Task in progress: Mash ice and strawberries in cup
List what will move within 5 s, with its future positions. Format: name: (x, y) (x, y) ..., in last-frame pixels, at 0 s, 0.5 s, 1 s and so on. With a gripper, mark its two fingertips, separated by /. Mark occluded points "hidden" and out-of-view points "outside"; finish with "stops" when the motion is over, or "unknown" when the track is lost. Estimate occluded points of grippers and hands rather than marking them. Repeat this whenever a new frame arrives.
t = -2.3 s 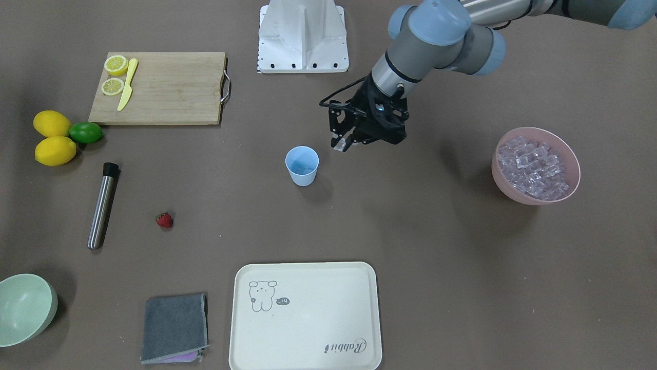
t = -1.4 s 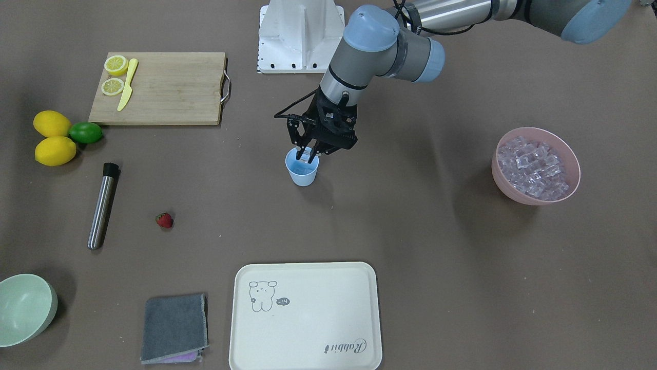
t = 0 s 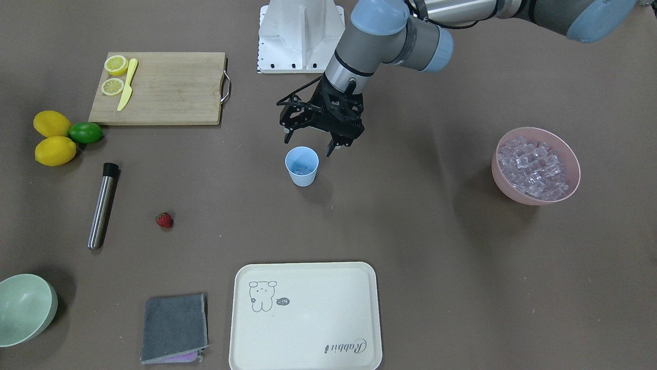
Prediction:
red strawberry: (164, 220) (164, 220) (164, 220) (164, 220) (164, 220) (164, 220) (164, 220) (187, 219) (218, 218) (279, 188) (298, 170)
robot's left gripper: (327, 157)/(289, 145) (427, 183)/(387, 174) (614, 198)/(565, 195) outside/(652, 177) outside/(656, 176) outside stops
robot's right gripper: outside outside (6, 192)/outside (161, 205)/(117, 216) (188, 212)/(149, 222) (183, 216)/(144, 224) (176, 219)/(146, 225) (170, 224)/(156, 227) (209, 224)/(194, 229) (294, 189)/(279, 195) (315, 167)/(302, 172)

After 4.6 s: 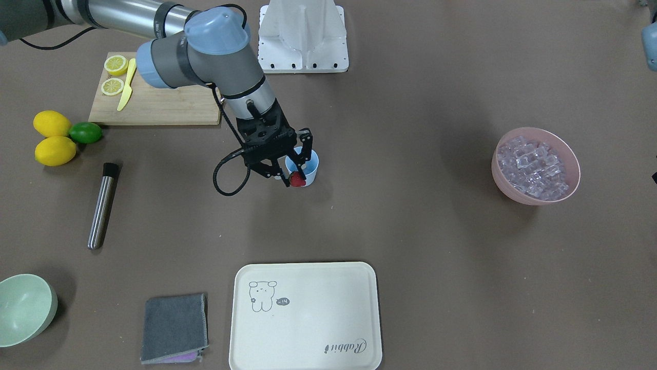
red strawberry: (297, 179) (298, 166) (300, 154) (301, 145) (302, 144) (303, 147) (305, 157) (306, 166) stops
robot's right gripper: (306, 180)/(292, 186) (315, 166)/(302, 171) (307, 160)/(295, 165) (310, 145)/(297, 150) (311, 144)/(298, 149) (310, 147)/(297, 152) (313, 147)/(290, 156) (306, 147)/(268, 162) (218, 185)/(175, 193) (136, 197)/(88, 201) (111, 192)/(63, 192)

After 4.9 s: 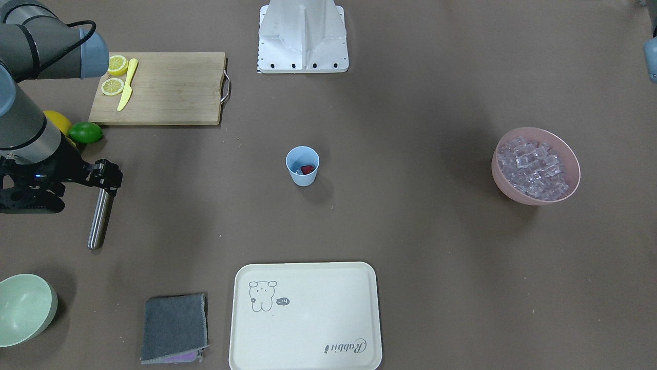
robot's right gripper: (115, 193)/(67, 193) (105, 189)/(59, 187) (112, 214)/(70, 212) (116, 216)/(75, 215) (117, 224)/(77, 226) (116, 227)/(77, 229) (112, 228)/(86, 229) (109, 229)/(90, 229) (109, 228)/(88, 228) (105, 228)/(93, 228) (102, 233)/(90, 234)

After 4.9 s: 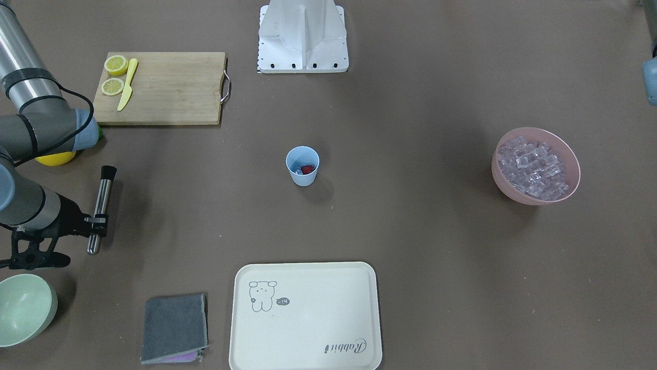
steel muddler with black tip: (101, 210) (100, 187) (103, 165) (140, 161) (174, 155) (206, 147) (235, 137) (262, 124) (278, 125) (288, 133) (298, 141)
robot's right gripper: (105, 232)/(93, 232) (92, 225)/(77, 227) (104, 188)/(87, 192) (131, 162)/(115, 171) (210, 157)/(197, 168) (227, 143)/(217, 155) (242, 139)/(232, 151) (276, 115)/(267, 127) (289, 112)/(280, 124) (307, 121)/(297, 133) (307, 133)/(297, 145)

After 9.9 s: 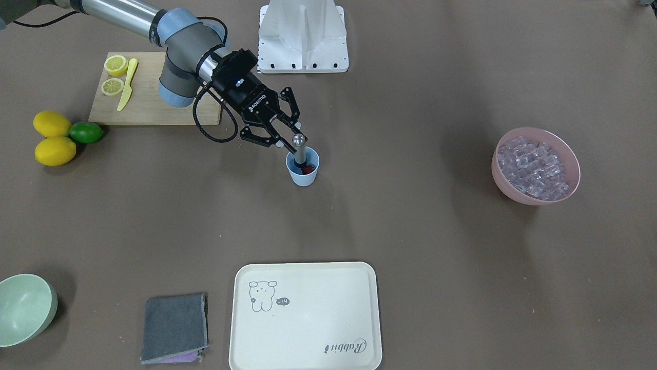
steel muddler with black tip: (300, 154) (300, 148) (300, 142) (289, 142) (249, 159) (210, 173) (171, 187) (137, 198) (121, 194) (105, 190) (97, 188)
robot's right gripper: (308, 146)/(298, 156) (308, 143)/(298, 153) (308, 130)/(297, 141) (292, 127)/(279, 138) (256, 160)/(241, 169) (222, 192)/(207, 199) (178, 210)/(163, 215) (136, 218)/(122, 221) (113, 212)/(100, 212) (100, 212)/(88, 211) (98, 213)/(86, 213)

